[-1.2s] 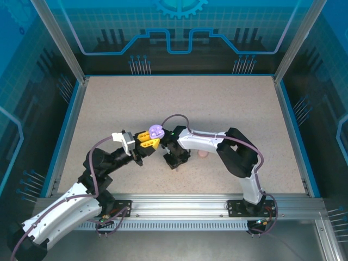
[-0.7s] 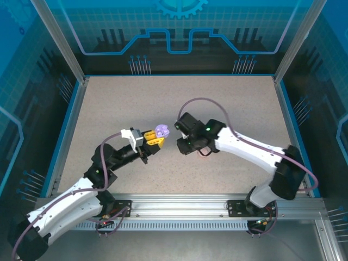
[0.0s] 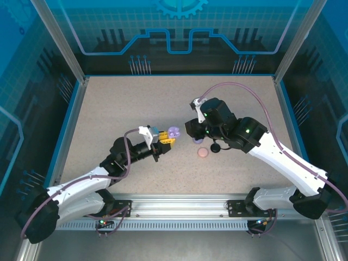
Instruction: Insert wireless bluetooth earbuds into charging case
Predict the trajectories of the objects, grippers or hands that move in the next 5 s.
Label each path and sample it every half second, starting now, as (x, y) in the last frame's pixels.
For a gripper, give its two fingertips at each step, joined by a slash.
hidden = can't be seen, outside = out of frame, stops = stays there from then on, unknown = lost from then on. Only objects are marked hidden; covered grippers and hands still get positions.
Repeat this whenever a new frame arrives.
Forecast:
robot's right gripper: (186, 127)/(190, 125) (179, 130)/(183, 128) (176, 131)/(180, 129) (176, 130)/(180, 129) (176, 129)/(181, 127) (175, 129)/(180, 128) (176, 125)/(180, 124) (177, 124)/(181, 122) (176, 124)/(181, 123) (175, 125)/(180, 124) (174, 127)/(179, 125)

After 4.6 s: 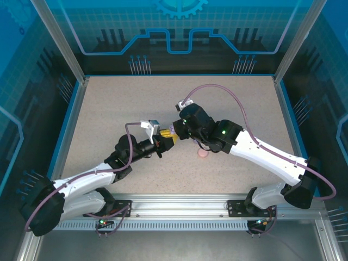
purple earbud charging case: (174, 129) (174, 129) (174, 129) (175, 129) (175, 130) (176, 132) (177, 135) (180, 140) (182, 145) (184, 148) (184, 148)
robot's left gripper: (175, 132)/(177, 134) (175, 132)/(177, 134) (175, 131)/(176, 133) (175, 132)/(176, 135) (176, 133)/(177, 135) (176, 133)/(177, 136) (175, 139)/(177, 140) (182, 153)/(184, 153) (181, 151)/(189, 150) (150, 133)/(166, 132) (112, 125)/(132, 125)
robot's right gripper: (175, 125)/(179, 124) (175, 127)/(180, 126) (178, 125)/(189, 121) (179, 132)/(189, 125) (172, 133)/(179, 128) (175, 132)/(181, 127) (201, 130)/(214, 127) (211, 132)/(230, 132) (215, 133)/(233, 135) (230, 127)/(250, 130) (230, 130)/(249, 132)

